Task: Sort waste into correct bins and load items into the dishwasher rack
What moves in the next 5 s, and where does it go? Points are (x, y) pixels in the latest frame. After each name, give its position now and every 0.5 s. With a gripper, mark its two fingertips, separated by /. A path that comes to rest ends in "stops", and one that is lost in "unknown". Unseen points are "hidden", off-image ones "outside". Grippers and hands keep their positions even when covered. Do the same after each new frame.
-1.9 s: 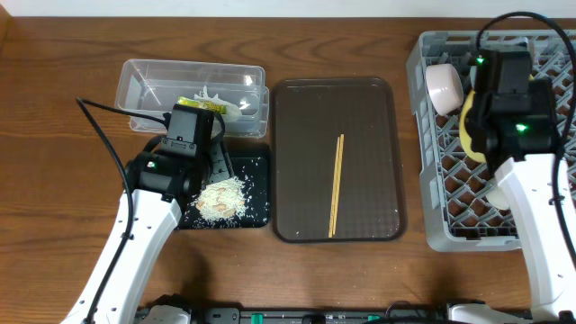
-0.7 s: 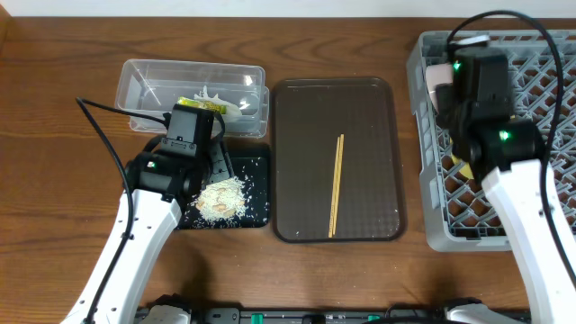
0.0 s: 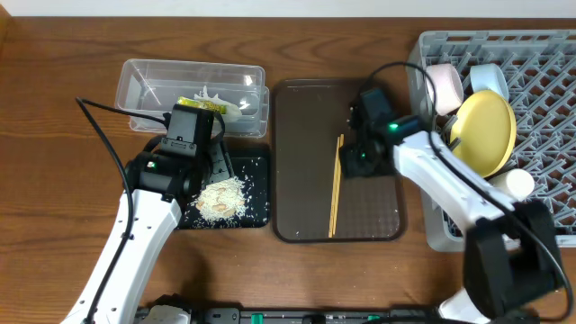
wooden chopstick: (338, 184) (338, 184) (338, 184) (338, 184) (338, 184) (340, 184) (355, 186) (366, 191) (429, 165) (444, 164) (445, 172)
robot's right gripper: (342, 169)/(368, 168) (339, 171)/(364, 172) (340, 171)/(366, 173) (331, 173)/(357, 173) (335, 169)/(362, 169) (338, 172)/(365, 172) (351, 177)/(361, 177) (360, 184)/(360, 184) (434, 145)/(434, 145) (449, 158)/(450, 158) (436, 139)/(448, 139)

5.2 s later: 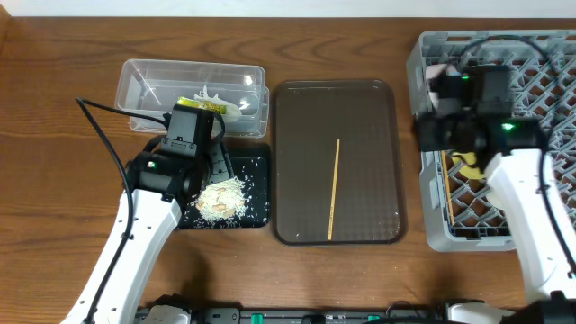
wooden chopstick: (334, 190) (334, 190) (336, 190) (385, 164) (438, 157) (449, 168) (444, 173) stops
robot's left gripper: (190, 169)/(222, 160) (190, 169)/(222, 160) (190, 169)/(222, 160) (190, 169)/(222, 160) (190, 169)/(222, 160) (190, 169)/(222, 160) (190, 167)/(222, 159) (193, 162)/(225, 160) (185, 190)/(224, 189) (173, 204)/(219, 204) (172, 204)/(219, 205)
robot's right gripper: (407, 128)/(419, 127) (338, 167)/(351, 165) (335, 182)/(340, 181) (383, 153)/(383, 153) (447, 138)/(447, 138) (448, 150)/(449, 150) (437, 141)/(450, 141) (414, 134)/(442, 134) (416, 155)/(457, 157) (427, 187)/(477, 190) (424, 209)/(473, 212)

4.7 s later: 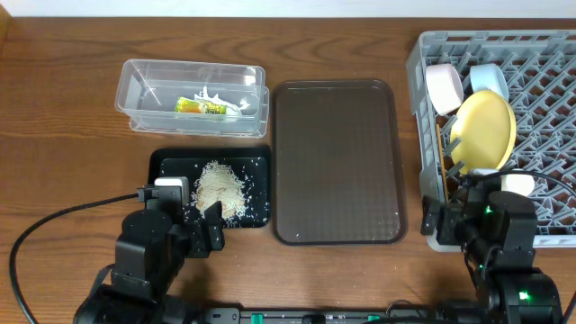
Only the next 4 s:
robot's left gripper: (173, 204)/(219, 205) (172, 204)/(219, 205) (172, 204)/(219, 205) (172, 204)/(219, 205) (172, 204)/(219, 205) (172, 206)/(219, 206) (166, 201)/(211, 201) (162, 185)/(207, 184) (161, 185)/(207, 185)
robot's right gripper: (425, 200)/(474, 202) (424, 206)/(474, 208) (414, 186)/(466, 178) (406, 189)/(455, 182) stops

